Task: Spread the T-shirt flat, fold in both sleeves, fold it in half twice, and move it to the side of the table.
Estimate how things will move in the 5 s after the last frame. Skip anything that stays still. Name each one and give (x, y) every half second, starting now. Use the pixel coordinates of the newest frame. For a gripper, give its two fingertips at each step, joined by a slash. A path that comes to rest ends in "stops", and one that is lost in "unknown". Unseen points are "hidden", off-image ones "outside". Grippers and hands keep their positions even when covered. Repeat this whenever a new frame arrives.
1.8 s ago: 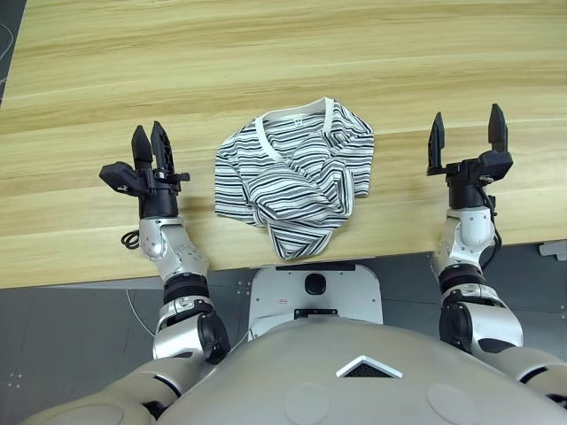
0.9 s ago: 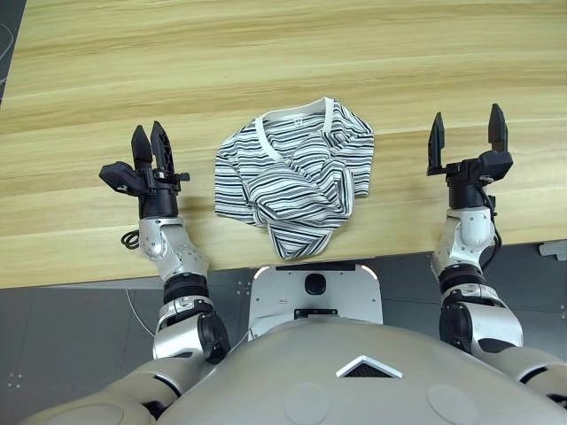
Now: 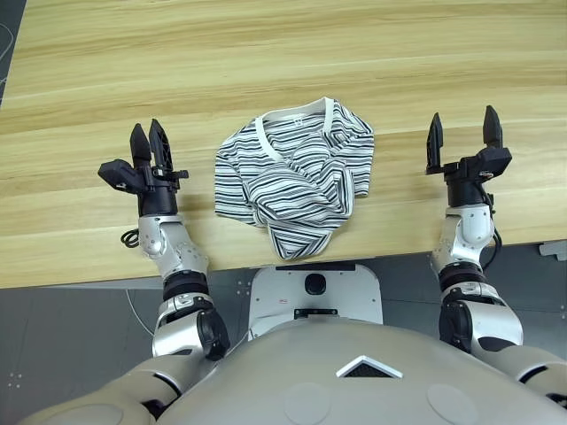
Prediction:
left gripper: (154, 119)/(138, 123) (206, 130)/(185, 124) (237, 148)/(215, 136) (241, 163)/(220, 156) (245, 161)/(225, 160) (239, 159)/(226, 160) (232, 158)/(227, 159) (231, 157)/(227, 159) stops
right gripper: (437, 112)/(489, 105) (436, 110)/(488, 104) (435, 109)/(487, 102) (433, 108)/(486, 101) (423, 107)/(475, 100) (389, 104)/(434, 95) (355, 102)/(394, 90) (349, 111)/(378, 101) (351, 124)/(369, 116) (351, 132)/(362, 126) (355, 135)/(370, 126)

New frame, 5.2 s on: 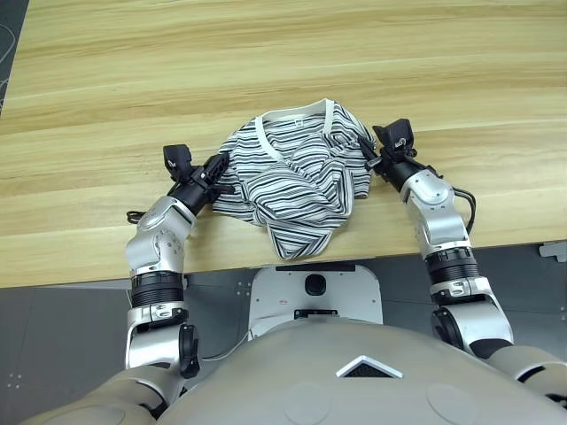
striped T-shirt: (296, 174) (296, 174) (296, 174) (295, 174) (294, 155) (296, 167) (299, 187) (294, 206) (261, 219) (306, 223) (301, 191)
left gripper: (229, 152)/(225, 155) (228, 151)/(225, 154) (227, 151)/(224, 153) (227, 151)/(224, 153) (188, 110)/(184, 112) (152, 115)/(147, 115) (120, 134)/(114, 131) (100, 147)/(93, 142) (133, 141)/(126, 136) (227, 168)/(223, 164) (220, 122)/(216, 118)
right gripper: (358, 137)/(373, 127) (355, 143)/(369, 132) (355, 136)/(370, 127) (360, 140)/(367, 135) (400, 100)/(406, 97) outside outside outside (366, 198)/(365, 192) (396, 157)/(398, 152) (392, 109)/(396, 104)

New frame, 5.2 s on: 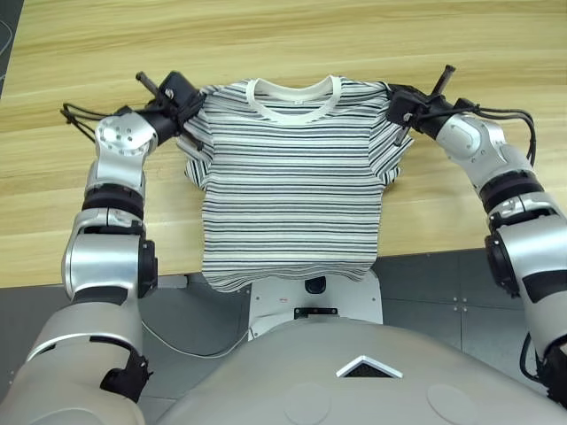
striped T-shirt: (292, 174) (296, 171) (299, 168) stops
left gripper: (206, 95)/(201, 92) (211, 90)/(204, 86) (217, 85)/(206, 79) (219, 84)/(205, 79) (204, 98)/(191, 100) (189, 112)/(176, 119) (185, 115)/(175, 121) (189, 113)/(184, 118) (183, 108)/(179, 112) (180, 100)/(171, 106) (186, 106)/(170, 114)
right gripper: (387, 90)/(391, 85) (383, 83)/(394, 68) (380, 75)/(398, 51) (379, 73)/(404, 44) (394, 93)/(420, 74) (404, 109)/(432, 98) (402, 107)/(429, 98) (403, 106)/(431, 96) (406, 104)/(435, 95) stops

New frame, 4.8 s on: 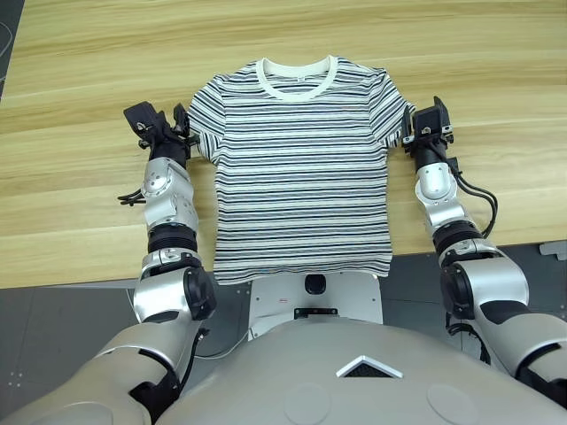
left gripper: (180, 104)/(163, 112) (196, 110)/(182, 117) (193, 111)/(189, 114) (187, 92)/(184, 97) (139, 77)/(134, 79) (167, 95)/(155, 92) (194, 110)/(188, 110) (194, 119)/(189, 118) (198, 112)/(186, 107) (194, 120)/(171, 112) (194, 117)/(178, 112)

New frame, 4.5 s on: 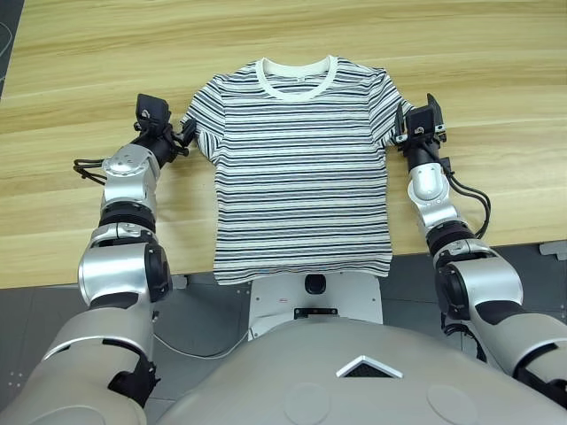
left gripper: (194, 120)/(171, 112) (194, 117)/(178, 112) (195, 114)/(185, 112) (192, 97)/(188, 97) (218, 84)/(213, 82) (257, 105)/(252, 103) (267, 99)/(256, 95) (276, 94)/(260, 86) (277, 92)/(260, 84) (273, 93)/(255, 86) (269, 90)/(251, 84)
right gripper: (400, 103)/(429, 93) (400, 103)/(428, 93) (399, 103)/(427, 93) (398, 103)/(426, 93) (396, 103)/(425, 94) (394, 105)/(422, 96) (393, 105)/(420, 96) (391, 104)/(417, 97) (397, 96)/(415, 92) (406, 84)/(413, 82) (369, 88)/(375, 86)

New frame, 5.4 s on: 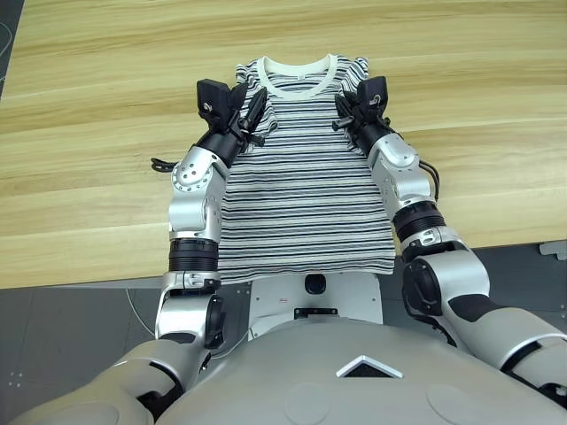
left gripper: (266, 88)/(248, 82) (250, 37)/(227, 29) (262, 212)/(262, 233) (205, 263)/(201, 276) (227, 264)/(222, 275) (239, 269)/(234, 280) (232, 268)/(228, 279) (220, 260)/(215, 273) (219, 260)/(212, 276) (218, 259)/(208, 279) (218, 259)/(206, 281)
right gripper: (336, 95)/(346, 91) (331, 59)/(361, 36) (387, 212)/(383, 242) (398, 229)/(401, 245) (397, 240)/(396, 251) (409, 265)/(408, 276) (384, 257)/(388, 265) (373, 258)/(376, 262) (367, 256)/(371, 259) (362, 254)/(366, 257) (358, 252)/(361, 255)

